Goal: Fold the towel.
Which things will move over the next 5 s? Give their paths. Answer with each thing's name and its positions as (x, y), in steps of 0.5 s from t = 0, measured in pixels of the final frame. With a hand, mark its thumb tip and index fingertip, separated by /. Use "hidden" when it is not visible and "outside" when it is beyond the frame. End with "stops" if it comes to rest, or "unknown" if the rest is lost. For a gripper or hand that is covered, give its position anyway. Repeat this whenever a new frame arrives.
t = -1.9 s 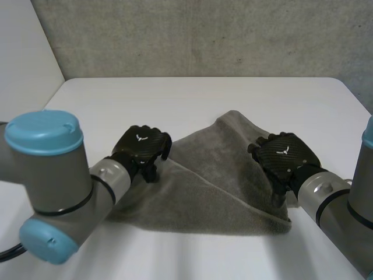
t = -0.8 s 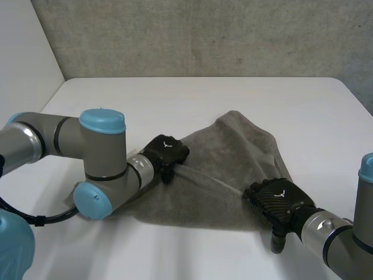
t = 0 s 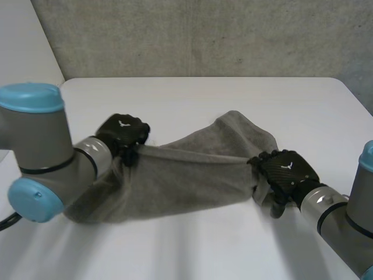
gray towel: (178, 174) (182, 173) (182, 173) (182, 173) (182, 172) (179, 169) (167, 130) (180, 96) (181, 80) (189, 126) (191, 150)
left robot hand: (131, 163)/(142, 144) (91, 160)/(99, 143) (93, 166)/(100, 149) (94, 165)/(101, 149) (95, 164)/(102, 148) (97, 163)/(104, 147) (74, 102)/(83, 78) (65, 57)/(73, 31) (83, 48)/(86, 31) (94, 149)/(105, 126) (98, 197)/(113, 171)
right robot hand: (276, 215)/(249, 163) (280, 213)/(258, 161) (273, 223)/(257, 188) (272, 219)/(255, 186) (271, 212)/(256, 183) (273, 193)/(260, 169) (308, 102)/(294, 78) (326, 49)/(313, 27) (302, 41)/(297, 23) (307, 138)/(294, 116) (310, 179)/(293, 156)

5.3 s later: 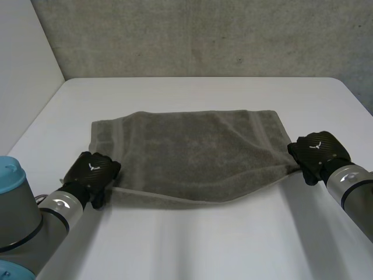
gray towel: (191, 156) (194, 161) (197, 166) (199, 167) (198, 162) (197, 156) (197, 155) (199, 155) (241, 158) (239, 159) (222, 160)
left robot hand: (98, 205)/(114, 178) (96, 193)/(111, 168) (93, 181)/(108, 159) (96, 169)/(110, 145) (104, 158)/(117, 124) (113, 147)/(125, 104) (112, 162)/(127, 108) (116, 174)/(128, 115) (117, 176)/(128, 116) (121, 171)/(133, 111) (127, 165)/(139, 105)
right robot hand: (311, 183)/(294, 159) (312, 179)/(294, 159) (312, 175)/(294, 159) (309, 167)/(291, 149) (299, 152)/(283, 123) (290, 137)/(274, 98) (301, 165)/(283, 128) (307, 172)/(295, 150) (360, 159)/(353, 137) (312, 162)/(299, 137) (235, 168)/(215, 141)

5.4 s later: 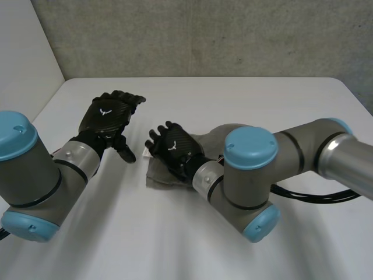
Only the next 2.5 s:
gray towel: (209, 160) (209, 160) (209, 161) (207, 163) (202, 163) (201, 164)
left robot hand: (132, 160)/(145, 100) (157, 167)/(174, 104) (158, 170)/(174, 109) (159, 161)/(172, 98) (164, 147)/(172, 83) (184, 164)/(190, 106)
right robot hand: (174, 174)/(148, 145) (246, 175)/(223, 138) (262, 183)/(249, 156) (248, 171)/(237, 135) (239, 170)/(221, 123) (231, 177)/(213, 131)

